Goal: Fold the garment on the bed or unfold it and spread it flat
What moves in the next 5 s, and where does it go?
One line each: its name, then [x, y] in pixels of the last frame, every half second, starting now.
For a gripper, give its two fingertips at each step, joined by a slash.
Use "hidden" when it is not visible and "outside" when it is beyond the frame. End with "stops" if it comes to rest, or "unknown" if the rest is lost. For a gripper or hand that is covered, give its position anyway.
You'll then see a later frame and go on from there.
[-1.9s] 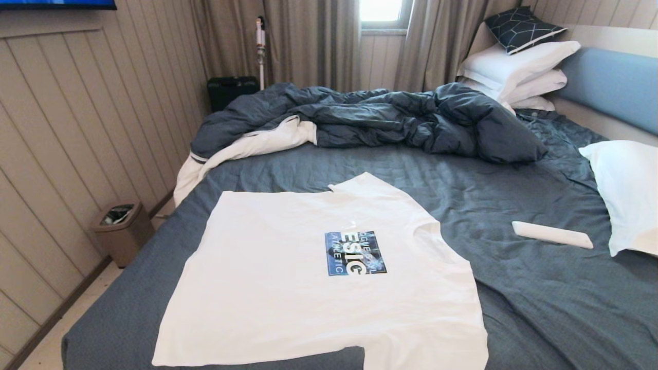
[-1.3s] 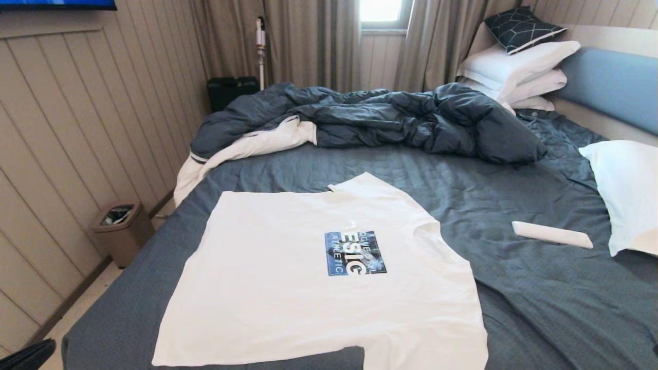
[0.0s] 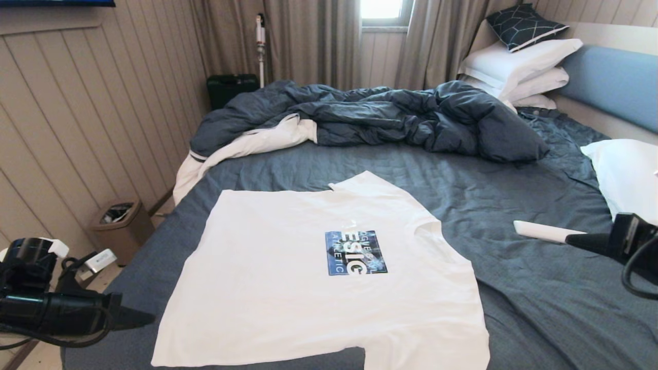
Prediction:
robot's left gripper: [146, 325]/[156, 321] [146, 321]/[172, 312] [157, 323]/[187, 312] [176, 320]/[208, 310] stops
robot's right gripper: [562, 238]/[564, 239] [561, 226]/[563, 227] [556, 221]/[557, 222] [555, 217]/[557, 218] [555, 225]/[556, 226] [522, 286]/[529, 292] [489, 321]/[515, 335] [470, 312]/[502, 327] [449, 297]/[482, 312] [437, 299]/[470, 312] [440, 305]/[473, 319]

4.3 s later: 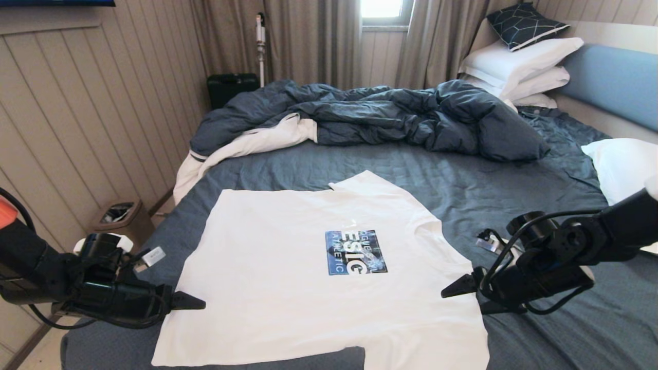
robot's left gripper: [174, 318]/[207, 306] [174, 318]/[207, 306] [174, 319]/[207, 308] [173, 320]/[207, 309] [169, 332]/[203, 322] [163, 345]/[199, 339] [162, 339]/[197, 333] [168, 327]/[202, 319] [178, 324]/[199, 318] [186, 330]/[186, 330] [179, 340]/[180, 340]
robot's right gripper: [441, 298]/[474, 312] [439, 303]/[473, 317] [447, 311]/[468, 319] [458, 319]/[459, 320] [466, 336]/[467, 336] [480, 346]/[481, 346] [482, 342]/[483, 343] [480, 340]/[481, 340] [481, 340]/[482, 340] [481, 339]/[482, 339] [484, 346]/[485, 346]

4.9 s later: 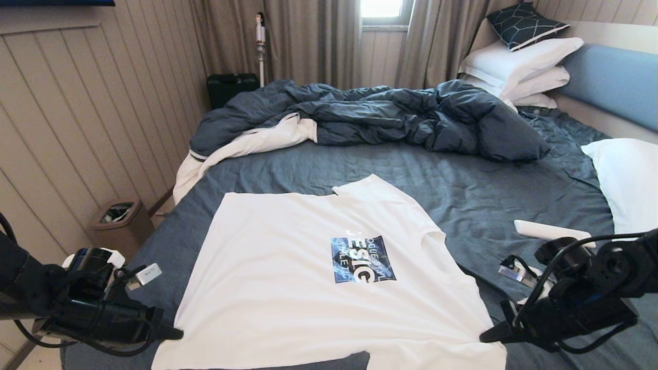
white printed T-shirt: [326, 286] [326, 295] [326, 306] [327, 312] [327, 307] [328, 289] [327, 297] [326, 311] [326, 322] [327, 332] [329, 314]
robot's left gripper: [181, 338]/[182, 338] [167, 358]/[168, 358] outside outside outside [144, 310]/[145, 309] [144, 327]/[145, 327] [139, 364]/[140, 364] outside outside outside
robot's right gripper: [483, 344]/[484, 345] [494, 360]/[495, 360] outside outside [517, 369]/[519, 369] [508, 308]/[509, 308] [510, 323]/[511, 324] [520, 369]/[521, 369] outside outside outside

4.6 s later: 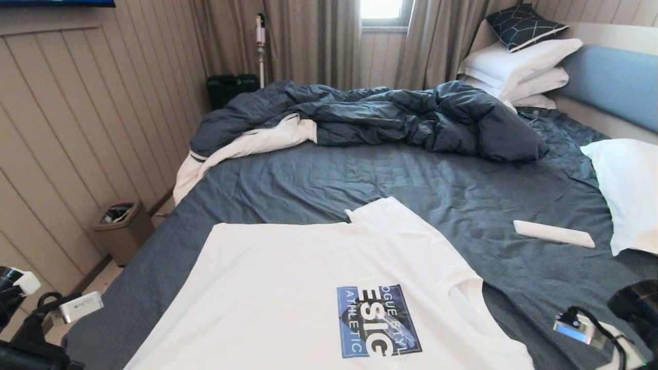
white printed T-shirt: [327, 334] [330, 309] [333, 283] [333, 259] [331, 257] [329, 255] [329, 251] [334, 255] stops
robot's left gripper: outside [121, 356]/[121, 356] [140, 261]/[140, 261] [169, 218]/[170, 217] [185, 221]/[186, 220] [193, 220]/[193, 219] [197, 216]/[197, 216] [190, 225]/[202, 214] [174, 222]/[191, 203] [157, 234]/[170, 219] [160, 240]/[160, 239]
robot's right gripper: outside outside [504, 283]/[505, 283] [471, 227]/[472, 228] [447, 214]/[448, 215] [431, 209]/[432, 210] [428, 210]/[429, 211] [421, 206]/[434, 213] [419, 200]/[440, 212] [429, 207]/[455, 224] [438, 223]/[468, 241]

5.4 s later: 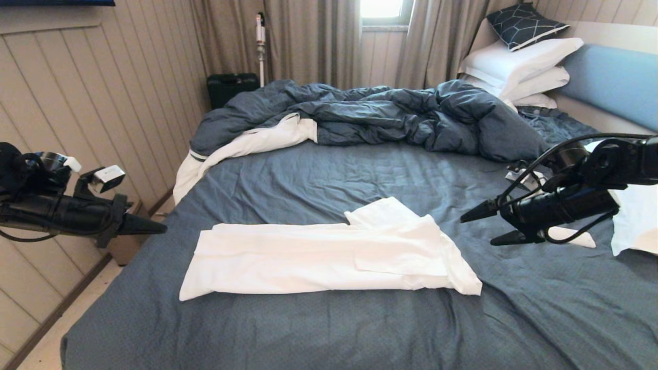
robot's left gripper: [165, 234]/[165, 233] [172, 233]/[173, 233] [176, 236]/[177, 236] [175, 238]/[176, 238] [179, 231]/[179, 230] [174, 241]/[185, 232] [170, 263]/[192, 249] [183, 273]/[209, 258] [186, 275]/[215, 259] [195, 274]/[224, 259] [195, 274]/[224, 258]
robot's right gripper: [458, 222]/[489, 243] [448, 228]/[478, 246] [449, 232]/[469, 243] [463, 238]/[464, 239] [469, 238]/[470, 238] [464, 229]/[482, 238] [459, 228]/[486, 242] [463, 227]/[493, 243] [462, 227]/[494, 244] [462, 226]/[494, 243] [457, 228]/[489, 246]

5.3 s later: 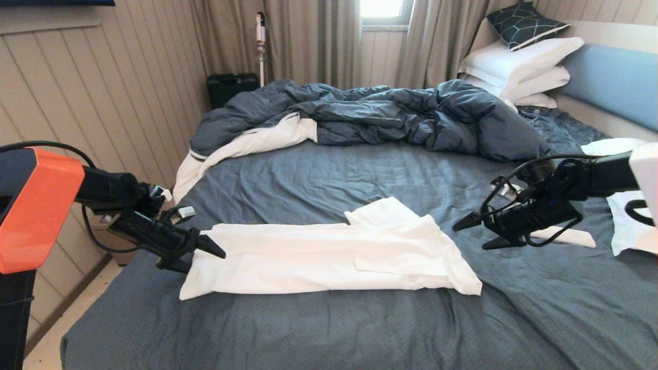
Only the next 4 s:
robot's left gripper: [195, 275]/[224, 259] [195, 273]/[225, 257] [195, 273]/[225, 257] [195, 273]/[225, 256] [201, 269]/[219, 259] [214, 261]/[215, 260] [207, 262]/[208, 262] [199, 261]/[199, 261] [196, 264]/[197, 264]
robot's right gripper: [451, 231]/[481, 247] [435, 241]/[464, 255] [419, 244]/[447, 257] [413, 248]/[442, 260] [418, 252]/[433, 258] [426, 254]/[428, 255] [432, 254]/[433, 255] [436, 251]/[438, 252] [439, 258]/[441, 259]

